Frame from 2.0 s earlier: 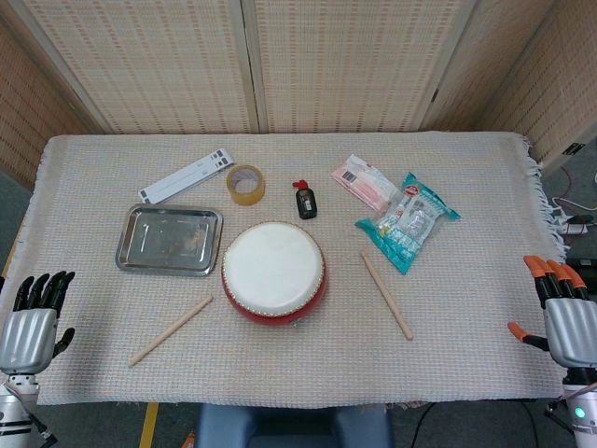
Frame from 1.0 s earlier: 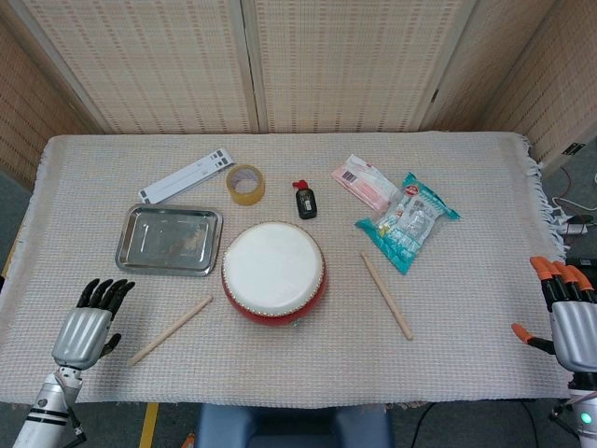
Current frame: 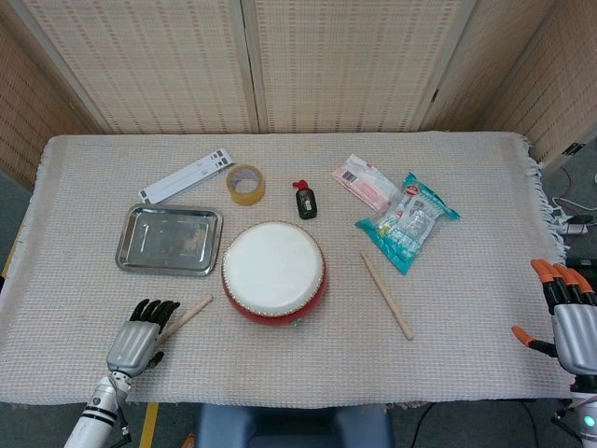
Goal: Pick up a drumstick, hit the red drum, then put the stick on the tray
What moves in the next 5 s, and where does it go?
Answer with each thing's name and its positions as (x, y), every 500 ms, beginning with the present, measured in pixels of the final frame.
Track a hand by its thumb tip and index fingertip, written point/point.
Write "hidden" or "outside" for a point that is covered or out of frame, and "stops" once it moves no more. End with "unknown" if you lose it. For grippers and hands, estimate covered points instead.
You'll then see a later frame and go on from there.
wooden drumstick: (171, 331) (166, 324) (163, 317) (162, 315) (162, 315) (168, 321) (172, 326) (172, 326) (172, 325) (171, 320) (162, 308)
left robot hand: (161, 354)/(179, 304) (144, 347)/(159, 308) (155, 334)/(167, 303) (161, 324)/(171, 300) (161, 324)/(169, 302) (168, 331)/(176, 312) (179, 332)/(188, 315) (184, 329)/(193, 315) (184, 327)/(193, 318) (182, 324)/(190, 317) (173, 314)/(178, 303)

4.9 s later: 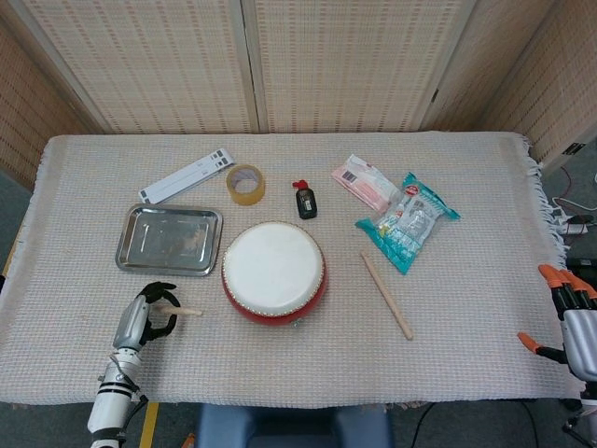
wooden drumstick: (164, 309) (154, 304) (149, 299) (146, 297) (130, 299) (122, 303) (132, 294) (136, 288) (140, 283) (145, 291) (149, 302)
left robot hand: (174, 315)/(179, 306) (167, 307)/(174, 290) (160, 300)/(168, 280) (153, 294)/(162, 278) (146, 288)/(155, 277) (149, 285)/(145, 271) (145, 280)/(152, 271) (152, 281)/(156, 271) (156, 284)/(159, 273) (161, 296)/(162, 284) (172, 309)/(171, 295)
right robot hand: (520, 333)/(540, 266) (525, 331)/(548, 264) (528, 330)/(552, 262) (527, 331)/(551, 262) stops

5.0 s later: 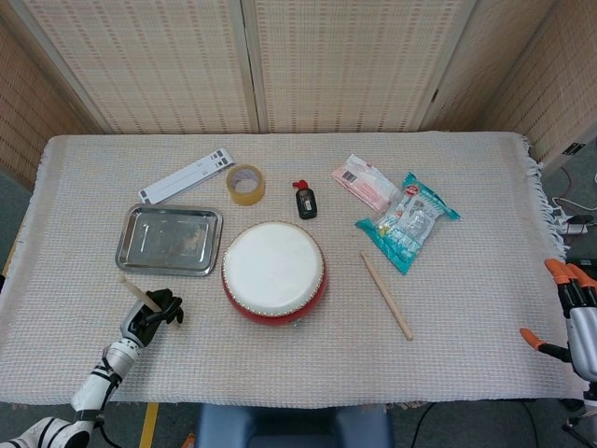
wooden drumstick: (149, 302) (159, 316) (158, 308) (163, 302) (168, 300) (157, 288) (184, 267) (208, 258) (210, 255) (210, 251) (214, 249)
left robot hand: (173, 310)/(172, 296) (178, 318)/(180, 304) (178, 317)/(183, 306) (180, 316)/(183, 306) (181, 316)/(184, 307) (167, 296)/(170, 289) (178, 271)/(184, 260) (203, 265)/(210, 254) (205, 261)/(212, 250) (204, 256)/(211, 245) (207, 254)/(214, 243)
right robot hand: (521, 329)/(547, 260) (521, 329)/(547, 260) (521, 329)/(547, 260) (520, 329)/(546, 260) (519, 329)/(545, 259) (518, 324)/(542, 255) (513, 312)/(531, 243) (513, 310)/(530, 241) (516, 312)/(534, 243) (518, 311)/(537, 242) (520, 312)/(540, 242)

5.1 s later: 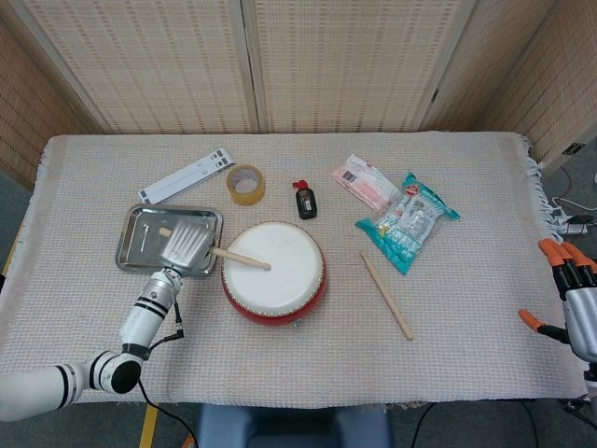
wooden drumstick: (215, 249) (217, 243) (217, 249) (218, 243) (215, 244) (214, 249) (212, 241) (212, 247) (213, 252) (193, 232) (164, 219)
left robot hand: (208, 254)/(215, 243) (207, 249)/(215, 236) (210, 254)/(216, 243) (208, 250)/(216, 236) (206, 250)/(214, 236) (206, 254)/(213, 242) (203, 248)/(211, 234) (203, 253)/(210, 240) (206, 257)/(212, 245) (185, 240)/(191, 227) (153, 226)/(157, 214)

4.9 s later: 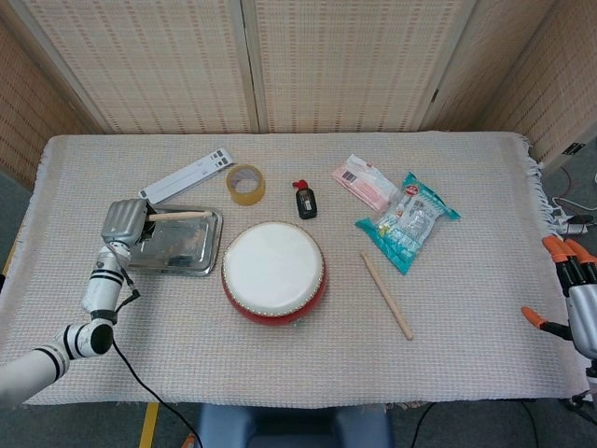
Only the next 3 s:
wooden drumstick: (161, 217) (173, 224) (174, 223) (176, 222) (181, 234) stops
left robot hand: (151, 225)/(155, 213) (162, 230)/(167, 218) (163, 232)/(173, 215) (162, 236)/(173, 195) (162, 237)/(171, 190) (148, 227)/(150, 178) (101, 267)/(96, 216)
right robot hand: (523, 308)/(544, 239) (521, 310)/(542, 240) (522, 308)/(543, 239) (522, 308)/(543, 239) (522, 308)/(543, 239) (525, 309)/(547, 238) (509, 318)/(520, 251)

